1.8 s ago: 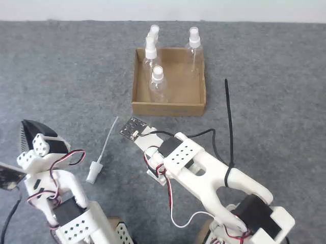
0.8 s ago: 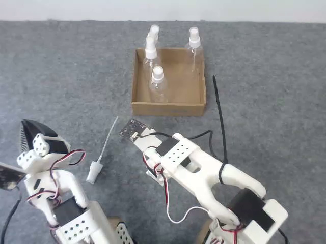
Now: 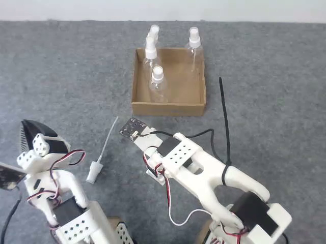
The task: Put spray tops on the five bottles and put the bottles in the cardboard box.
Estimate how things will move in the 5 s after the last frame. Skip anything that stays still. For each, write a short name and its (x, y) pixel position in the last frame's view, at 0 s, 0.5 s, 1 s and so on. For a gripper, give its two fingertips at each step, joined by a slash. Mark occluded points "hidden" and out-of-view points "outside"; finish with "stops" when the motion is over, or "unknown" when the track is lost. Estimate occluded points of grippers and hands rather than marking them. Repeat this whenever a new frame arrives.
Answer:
white spray top with tube: (101, 154) (101, 154) (101, 154) (101, 154) (101, 154) (101, 154) (101, 154) (101, 154) (96, 153) (90, 151) (84, 150)
clear plastic bottle: hidden hidden hidden hidden (145, 166) (160, 148) (166, 140) stops
left gripper: (21, 122)/(23, 120) (21, 122)/(23, 120) (21, 122)/(23, 120) (21, 122)/(23, 120) (29, 115)/(31, 113) (47, 118)/(50, 118) (66, 139)/(77, 138) (77, 154)/(99, 152) (78, 159)/(100, 158) (77, 163)/(96, 163) (76, 167)/(92, 168)
right gripper: (155, 172)/(172, 158) (155, 172)/(172, 158) (153, 175)/(169, 160) (142, 176)/(159, 160) (135, 174)/(152, 159) (146, 151)/(169, 140) (152, 142)/(176, 132) stops

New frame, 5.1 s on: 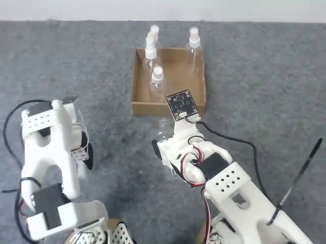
white spray top with tube: (83, 149) (72, 142) hidden hidden (72, 131) stops
left gripper: (75, 168)/(91, 169) (78, 163)/(90, 153) (78, 150)/(85, 138) (77, 140)/(82, 127) (76, 137)/(82, 125) (66, 133)/(78, 120) (54, 130)/(72, 120) (56, 126)/(76, 129) (67, 120)/(85, 131) (72, 116)/(88, 129) (80, 121)/(91, 133)

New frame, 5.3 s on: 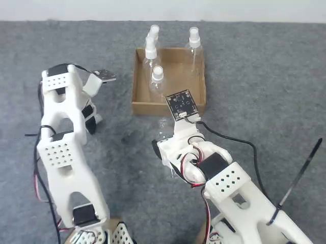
white spray top with tube: (76, 131) (76, 131) (76, 132) (77, 135) (93, 123) (102, 103) (102, 96) (106, 96) (111, 96) (114, 96) (124, 104)
left gripper: (85, 125)/(93, 134) (83, 125)/(91, 133) (82, 125)/(89, 132) (83, 122)/(92, 127) (94, 106)/(106, 107) (95, 88)/(111, 85) (90, 81)/(104, 74) (93, 84)/(106, 76) (97, 86)/(111, 78) (99, 84)/(113, 77) (110, 91)/(125, 86)
right gripper: (153, 141)/(177, 132) (153, 141)/(177, 132) (153, 140)/(177, 132) (153, 138)/(177, 130) (154, 137)/(178, 128) (152, 134)/(176, 124) (148, 139)/(170, 125) (146, 142)/(166, 126) stops

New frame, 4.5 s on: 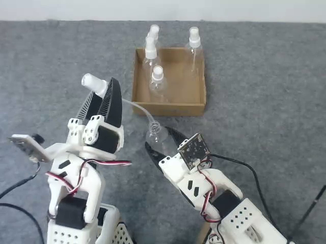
white spray top with tube: (114, 96) (124, 104) (134, 112) (143, 121) (150, 129) (152, 128) (153, 128) (154, 128) (150, 132) (150, 135) (154, 137)
clear plastic bottle: (160, 142) (161, 142) (161, 142) (161, 142) (161, 142) (160, 142) (160, 142) (161, 143) (158, 146) (157, 149) (159, 150)
left gripper: (99, 84)/(113, 77) (110, 91)/(125, 86) (122, 98)/(138, 95) (132, 104)/(150, 103) (132, 107)/(157, 109) (132, 106)/(147, 107) (142, 111)/(151, 113) (137, 112)/(155, 114) (129, 108)/(157, 111) (133, 110)/(159, 114) (139, 115)/(160, 120)
right gripper: (145, 142)/(165, 127) (145, 143)/(165, 126) (145, 143)/(164, 126) (145, 143)/(164, 126) (145, 143)/(164, 126) (145, 143)/(164, 126) (145, 144)/(164, 127) (146, 145)/(165, 128) (143, 149)/(161, 131) (142, 151)/(160, 132) (144, 148)/(161, 130)

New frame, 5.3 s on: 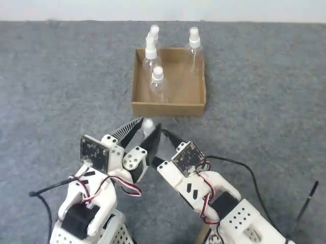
white spray top with tube: (156, 139) (155, 136) (155, 136) (156, 137) (156, 138) (158, 140) (160, 143) (162, 145) (177, 136) (190, 113) (195, 82)
clear plastic bottle: (160, 150) (159, 148) (159, 148) (159, 147) (158, 147) (157, 146) (157, 145) (160, 147) (175, 140) (188, 120) (193, 91)
left gripper: (143, 117)/(161, 123) (136, 115)/(161, 123) (111, 108)/(137, 107) (117, 108)/(142, 111) (123, 109)/(146, 114) (117, 107)/(141, 111) (103, 104)/(130, 105) (75, 113)/(100, 107) (75, 119)/(97, 112) stops
right gripper: (145, 147)/(162, 129) (144, 145)/(162, 128) (144, 145)/(162, 128) (143, 147)/(162, 127) (142, 149)/(162, 126) (141, 148)/(161, 127) (141, 147)/(159, 128) (145, 150)/(165, 132) (159, 140)/(183, 124) (172, 116)/(198, 104) (178, 86)/(204, 78)

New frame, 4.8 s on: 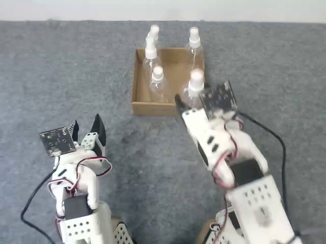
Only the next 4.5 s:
white spray top with tube: (195, 90) (194, 73) (190, 71) (189, 74) (189, 75) (192, 73) (194, 72) stops
clear plastic bottle: (193, 99) (192, 82) (190, 81) (189, 84) (189, 86) (191, 84) stops
right gripper: (177, 94)/(203, 85) (178, 77)/(204, 71) (177, 75)/(201, 69) (176, 80)/(200, 74) (176, 84)/(202, 76) (179, 84)/(208, 76) (181, 86)/(213, 76) (185, 91)/(216, 82) (186, 94)/(219, 85) (185, 102)/(218, 94)

